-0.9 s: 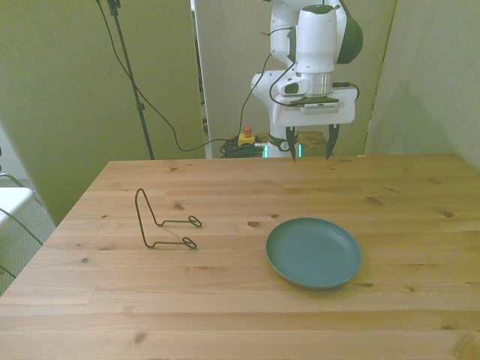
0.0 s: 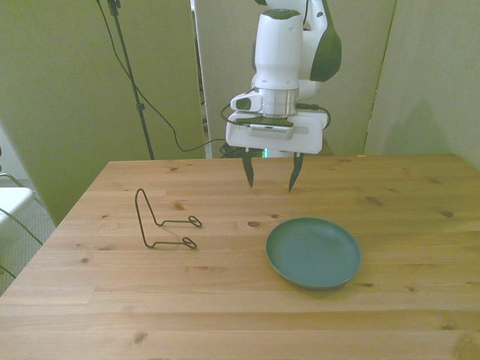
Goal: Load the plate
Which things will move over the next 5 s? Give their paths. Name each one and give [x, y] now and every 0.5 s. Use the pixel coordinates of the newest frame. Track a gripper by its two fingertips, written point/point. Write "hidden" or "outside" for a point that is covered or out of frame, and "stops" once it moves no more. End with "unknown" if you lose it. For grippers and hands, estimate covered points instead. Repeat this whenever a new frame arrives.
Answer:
green plate: [313, 253] [313, 253] [313, 253] [313, 253] [313, 253] [313, 253] [313, 253] [316, 249] [306, 209] [259, 166] [206, 170]
robot gripper: [251, 188]/[289, 192] [244, 208]/[282, 211] [245, 226]/[282, 227] [254, 237]/[289, 236] [258, 241]/[287, 240] [262, 245]/[285, 243] [269, 245]/[279, 245] [271, 242]/[276, 243] [263, 195]/[267, 197] [223, 139]/[227, 139] [175, 139]/[178, 139]

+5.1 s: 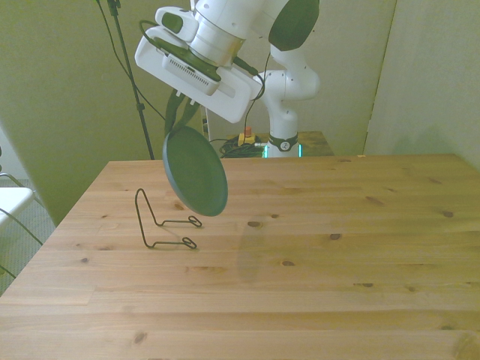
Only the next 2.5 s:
green plate: [195, 171] [145, 165] [145, 184] [152, 191] [158, 198] [163, 203]
robot gripper: [166, 139]/[169, 139] [115, 133]/[119, 133] [115, 155]/[119, 155] [120, 160]/[127, 162] [126, 165]/[135, 169] [131, 169]/[141, 174]

